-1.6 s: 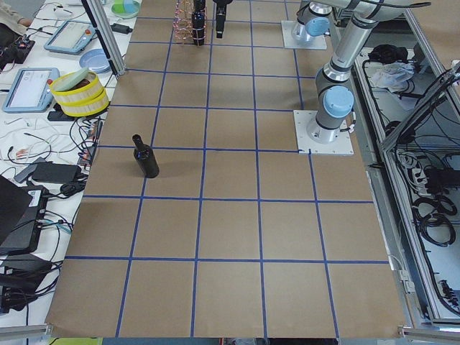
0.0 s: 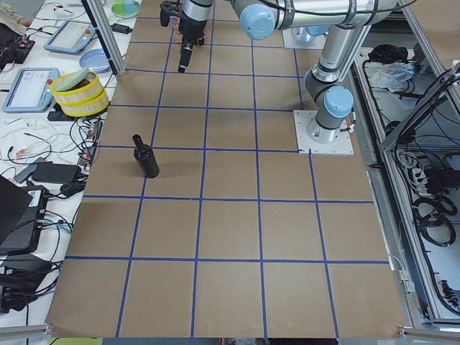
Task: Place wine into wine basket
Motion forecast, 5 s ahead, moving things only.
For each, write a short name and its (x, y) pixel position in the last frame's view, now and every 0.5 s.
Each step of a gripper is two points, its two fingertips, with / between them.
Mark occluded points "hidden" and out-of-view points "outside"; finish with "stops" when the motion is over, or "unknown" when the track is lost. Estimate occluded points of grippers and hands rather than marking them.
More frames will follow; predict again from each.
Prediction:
robot's left gripper: (180, 75)/(181, 59) (164, 118)/(165, 100) (149, 140)/(153, 122) (140, 145)/(146, 126) (137, 152)/(143, 133) (137, 154)/(142, 135) (137, 157)/(142, 138) (136, 156)/(141, 137) (134, 154)/(138, 137) (134, 151)/(137, 139) (134, 146)/(136, 138)

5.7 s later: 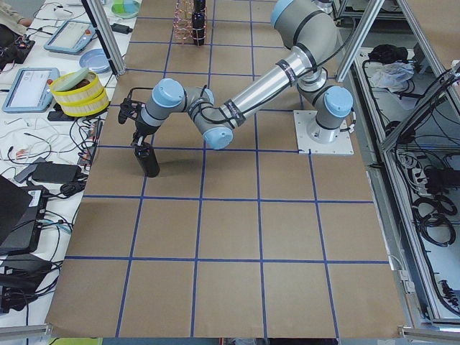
dark wine bottle: (147, 157) (158, 137) (172, 115) (191, 85) (198, 79) (203, 76) (209, 73) (209, 73) (208, 74) stops
robot's left gripper: (134, 145)/(135, 138) (139, 131)/(140, 125) (162, 103)/(162, 97) (184, 68)/(184, 63) (196, 46)/(196, 41) (200, 52)/(200, 48) (201, 58)/(202, 53) (201, 59)/(201, 55) (199, 59)/(199, 55) stops

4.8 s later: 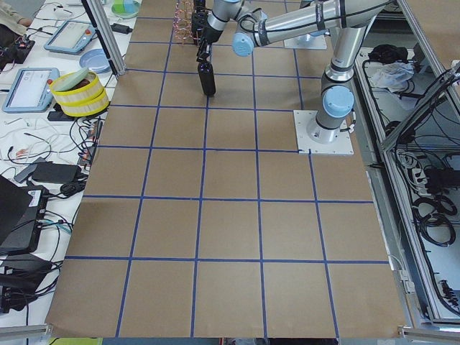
robot's left gripper: (198, 62)/(198, 57) (198, 63)/(198, 58) (198, 63)/(198, 58) (199, 63)/(199, 59) (199, 64)/(199, 60) (201, 68)/(200, 56) (202, 61)/(201, 48) (199, 51)/(199, 38) (209, 49)/(208, 32) (222, 46)/(224, 31) (221, 52)/(223, 38)

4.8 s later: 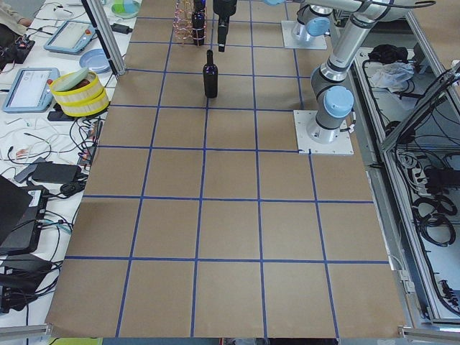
dark wine bottle: (210, 78) (210, 78) (210, 78) (210, 78) (210, 78) (210, 76) (210, 73) (210, 69) (211, 56) (213, 25) (208, 10)
robot's right gripper: outside outside (206, 19)/(212, 11) (208, 47)/(215, 38) (206, 59)/(211, 48) (205, 62)/(208, 50) (206, 62)/(208, 54) (207, 61)/(208, 56) (207, 37)/(208, 33) outside outside

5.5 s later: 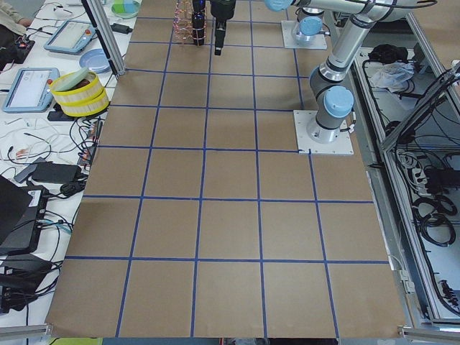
dark wine bottle: (199, 2) hidden hidden hidden hidden (197, 6) (198, 10) (198, 13) (198, 16) stops
robot's left gripper: (218, 55)/(219, 41) (220, 48)/(218, 33) (216, 38)/(214, 23) (209, 33)/(207, 18) (215, 38)/(215, 22) (220, 43)/(220, 28) (222, 48)/(223, 33) (219, 48)/(220, 33) stops

